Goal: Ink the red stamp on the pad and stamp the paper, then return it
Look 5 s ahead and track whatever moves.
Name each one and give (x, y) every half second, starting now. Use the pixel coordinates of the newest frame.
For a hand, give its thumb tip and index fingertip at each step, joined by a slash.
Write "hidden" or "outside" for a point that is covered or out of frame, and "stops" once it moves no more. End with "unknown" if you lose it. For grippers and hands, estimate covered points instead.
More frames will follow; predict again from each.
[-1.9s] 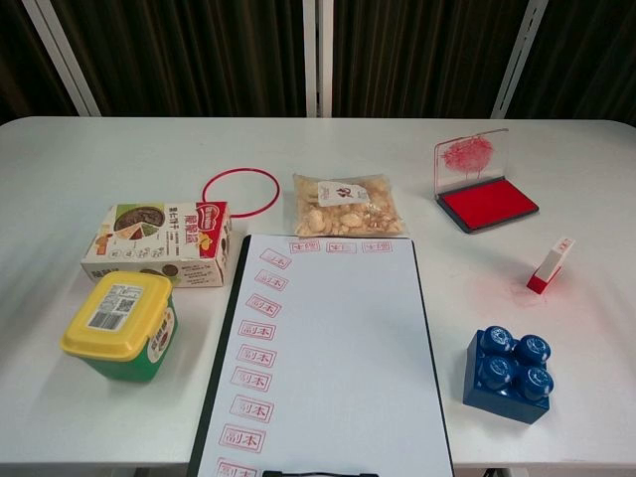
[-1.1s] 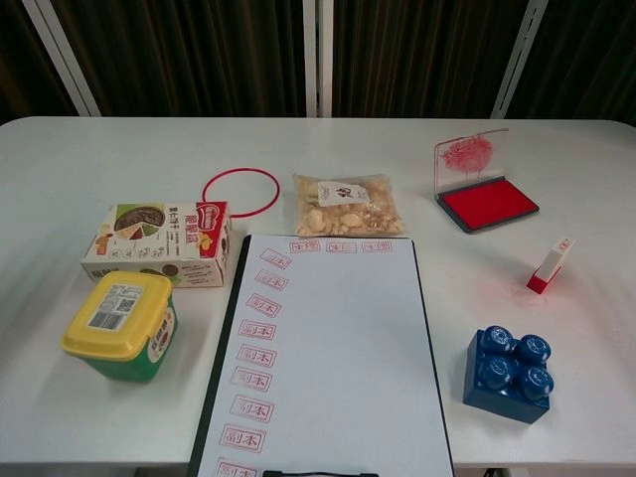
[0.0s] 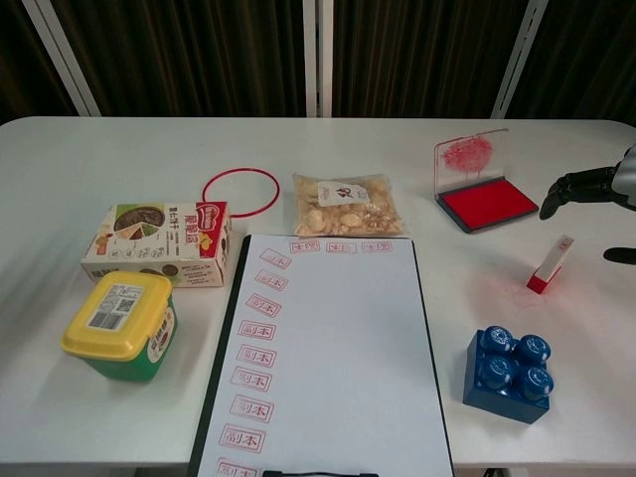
red and white stamp: (551, 265) (551, 265) (551, 265) (551, 265) (550, 261) (553, 210) (539, 159) (518, 159) (507, 177) (500, 188) (501, 188)
right robot hand: (604, 254)/(543, 218) (583, 259)/(547, 235) (569, 263)/(541, 244) (564, 263)/(547, 249) (562, 263)/(551, 249) (561, 214)/(555, 196) (544, 155)/(540, 139) (519, 152)/(514, 139) (507, 171)/(502, 158) (498, 184)/(494, 172) (497, 187)/(492, 174)

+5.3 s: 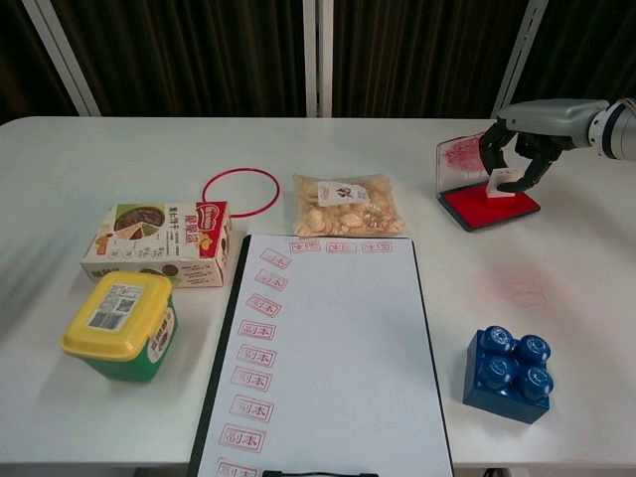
red and white stamp: (502, 188) (494, 155) (465, 202) (393, 228) (340, 229) (329, 238) (322, 242) (318, 245) stops
right robot hand: (498, 187)/(493, 174) (493, 152)/(488, 137) (463, 198)/(457, 181) (388, 227)/(383, 207) (331, 228)/(327, 208) (319, 237)/(317, 217) (312, 241)/(311, 221) (308, 245)/(307, 224) (310, 247)/(308, 226) (310, 249)/(308, 226) (310, 253)/(308, 228)

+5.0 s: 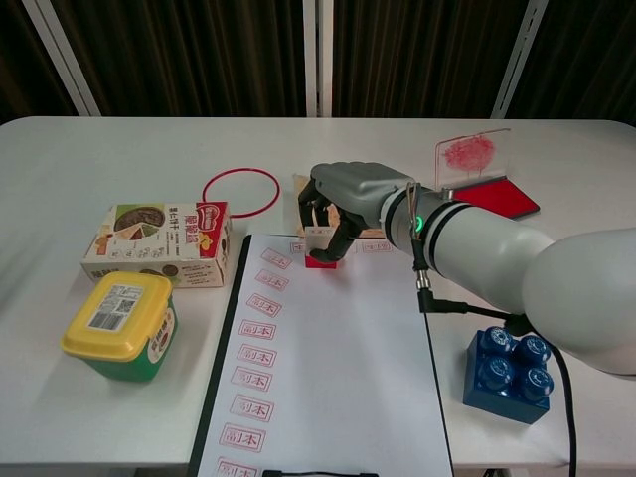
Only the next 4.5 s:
red and white stamp: (321, 247) (309, 232) (405, 200) (497, 232) (529, 266) (529, 272) stops
right robot hand: (310, 253)/(308, 228) (297, 236)/(295, 210) (394, 203)/(391, 179) (488, 235)/(484, 215) (521, 269)/(517, 251) (522, 275)/(517, 257) (525, 279)/(519, 261) (528, 279)/(522, 262) (532, 273)/(512, 261) (543, 273)/(501, 225)

